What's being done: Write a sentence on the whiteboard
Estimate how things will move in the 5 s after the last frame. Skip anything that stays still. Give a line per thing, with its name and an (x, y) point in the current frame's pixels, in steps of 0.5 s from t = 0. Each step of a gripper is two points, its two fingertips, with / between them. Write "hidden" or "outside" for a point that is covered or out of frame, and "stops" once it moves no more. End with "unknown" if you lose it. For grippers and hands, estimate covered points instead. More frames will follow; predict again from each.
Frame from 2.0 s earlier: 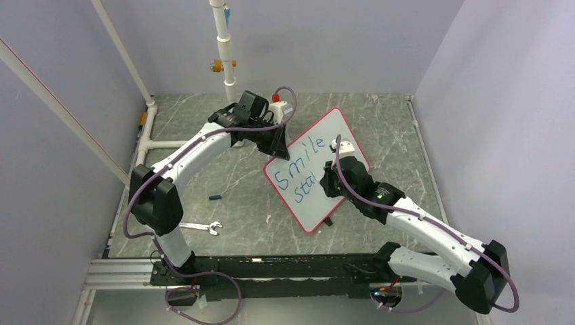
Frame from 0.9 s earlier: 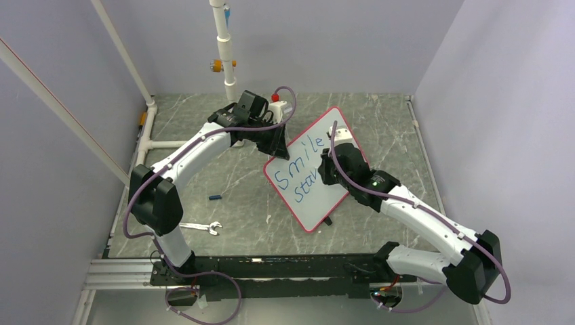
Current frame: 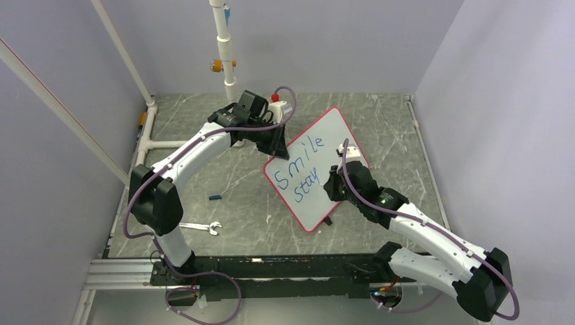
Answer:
white marker pen: (332, 189) (330, 193) (329, 191) (339, 177) (348, 174) (347, 170) (340, 162) (338, 164) (340, 175) stops
robot's right gripper: (325, 186)/(328, 186) (323, 191)/(325, 191) (324, 187)/(326, 186) (335, 170)/(338, 170) (343, 171)/(345, 171) (343, 167)/(345, 168) (335, 157)/(337, 157) (332, 159)/(334, 159) (335, 172)/(336, 172) (335, 176)/(337, 176) (333, 167)/(335, 167)

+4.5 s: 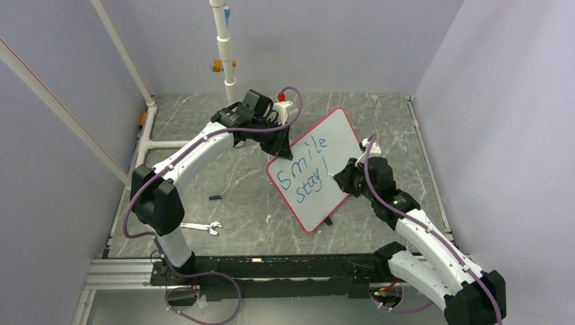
white marker pen: (341, 180) (341, 176) (341, 173) (343, 173) (345, 173) (343, 165) (343, 166) (343, 165) (342, 164) (343, 165) (345, 168)
robot's right gripper: (335, 176)/(337, 177) (333, 168)/(335, 168) (335, 164)/(337, 164) (336, 171)/(338, 171) (340, 171)/(342, 171) (339, 162)/(341, 162) (338, 164)/(340, 164) (340, 167)/(343, 167) (339, 161)/(342, 161) (337, 160)/(339, 160) (342, 156)/(344, 156)

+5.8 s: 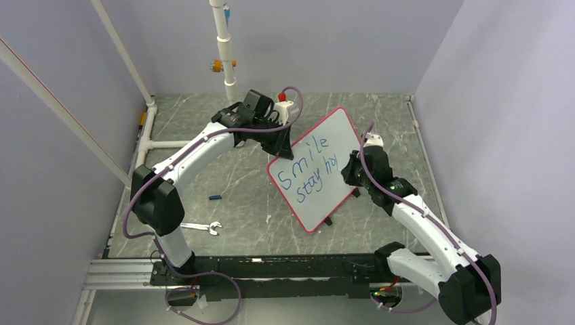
white marker pen: (349, 174) (350, 170) (348, 163) (345, 158) (345, 156) (347, 155) (348, 161) (349, 162) (352, 161) stops
robot's right gripper: (343, 171)/(346, 171) (347, 170)/(349, 170) (343, 159)/(345, 159) (341, 154)/(343, 154) (340, 153)/(342, 153) (342, 152)/(344, 153) (343, 158)/(345, 158) (343, 160)/(345, 160) (349, 156)/(351, 156) (353, 160)/(355, 161) (349, 161)/(351, 161)

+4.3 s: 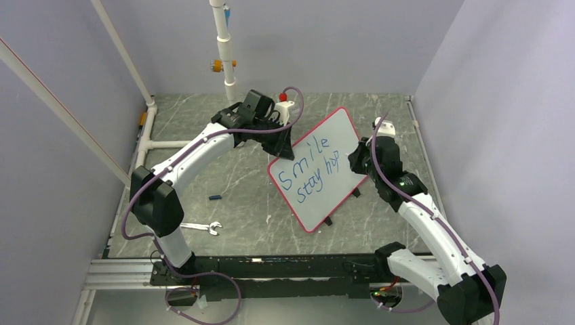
white marker pen: (356, 160) (356, 164) (352, 165) (352, 166) (353, 164) (352, 165) (351, 166) (353, 167) (356, 166) (356, 148) (354, 148)
robot's right gripper: (351, 156)/(354, 157) (352, 160)/(354, 161) (348, 161)/(350, 161) (346, 164)/(348, 164) (348, 160)/(350, 160) (345, 159)/(347, 159) (345, 162)/(346, 163) (347, 166)/(349, 166) (352, 162)/(354, 163) (352, 144)/(354, 145) (348, 144)/(350, 144)

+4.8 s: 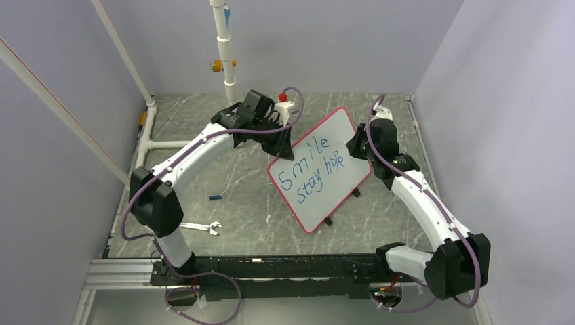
white marker pen: (354, 147) (353, 150) (352, 154) (353, 162) (354, 169) (354, 173) (355, 161) (353, 161) (356, 157) stops
robot's right gripper: (349, 144)/(351, 144) (346, 145)/(349, 145) (346, 151)/(348, 151) (349, 159)/(351, 159) (351, 169)/(353, 170) (349, 169)/(351, 170) (350, 157)/(352, 157) (348, 157)/(350, 157) (352, 154)/(354, 154) (355, 151)/(357, 151) (353, 149)/(355, 150)

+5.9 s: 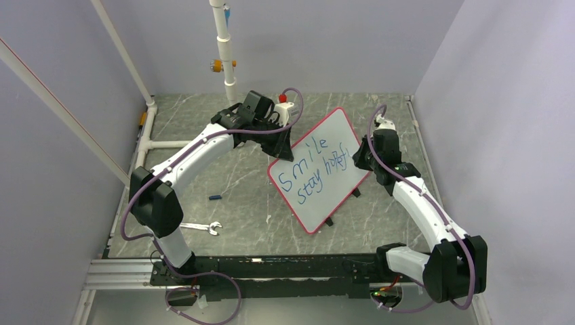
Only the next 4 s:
white marker pen: (360, 160) (361, 157) (361, 150) (360, 149) (362, 153) (363, 154) (365, 150) (367, 145) (364, 140)
robot's right gripper: (355, 157)/(357, 157) (356, 154)/(358, 155) (356, 147)/(358, 148) (355, 144)/(357, 145) (355, 150)/(358, 151) (357, 156)/(359, 156) (362, 157)/(364, 158) (365, 144)/(367, 144) (359, 134)/(361, 135)

